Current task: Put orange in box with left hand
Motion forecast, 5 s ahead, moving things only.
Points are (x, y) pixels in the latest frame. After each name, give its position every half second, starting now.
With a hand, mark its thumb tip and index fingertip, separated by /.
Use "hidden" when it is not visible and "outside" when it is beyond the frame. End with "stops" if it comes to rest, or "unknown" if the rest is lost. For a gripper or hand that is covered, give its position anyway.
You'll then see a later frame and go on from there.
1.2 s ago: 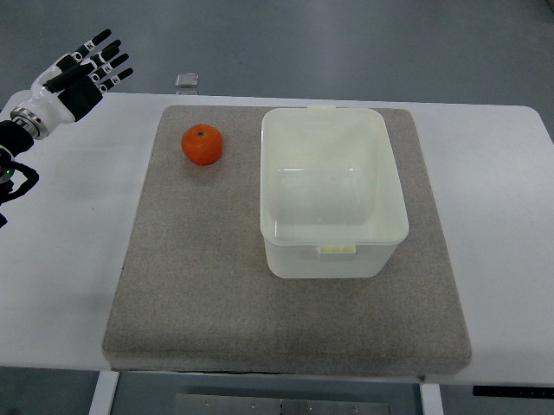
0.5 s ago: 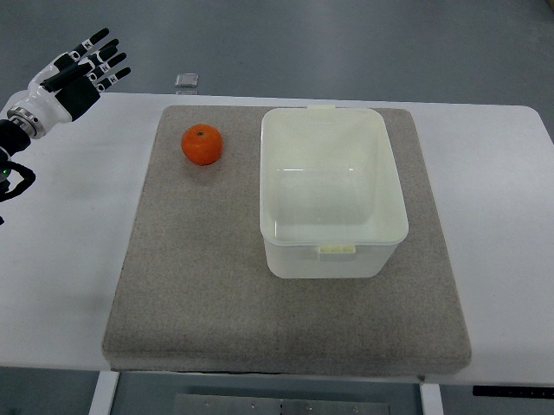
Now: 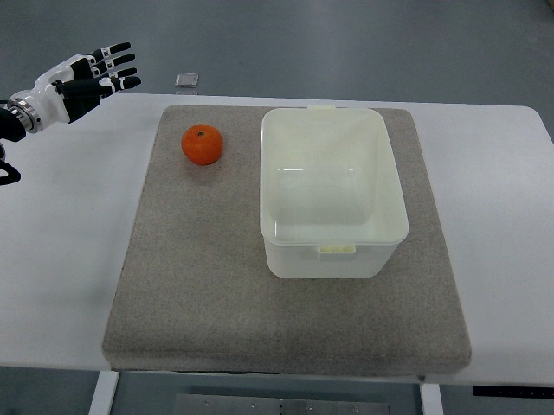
orange: (202, 144) (202, 144) (202, 144) (202, 144) (194, 132) (174, 94) (180, 55) (237, 68) (287, 112) (319, 147) (339, 185)
left robot hand: (140, 81)/(130, 45) (172, 120)/(176, 67) (187, 149)/(207, 92) (200, 170)/(226, 119) (195, 155)/(216, 118) (179, 118)/(197, 82) (184, 85)/(207, 37) (235, 100)/(269, 52) (278, 143)/(321, 101) (305, 175)/(352, 141) (315, 185)/(367, 142)

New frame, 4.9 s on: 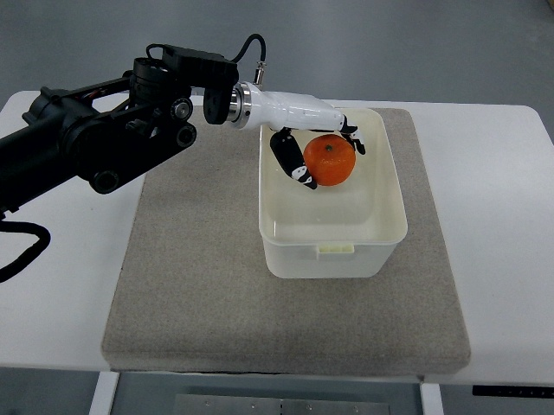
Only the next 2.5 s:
orange: (329, 160) (361, 236) (362, 230) (359, 233) (360, 241) (360, 248)
left robot hand: (316, 187)/(364, 152) (303, 147)/(354, 93) (258, 35)/(258, 0) (184, 44)/(173, 3) (156, 52)/(162, 18) (129, 60)/(151, 32)

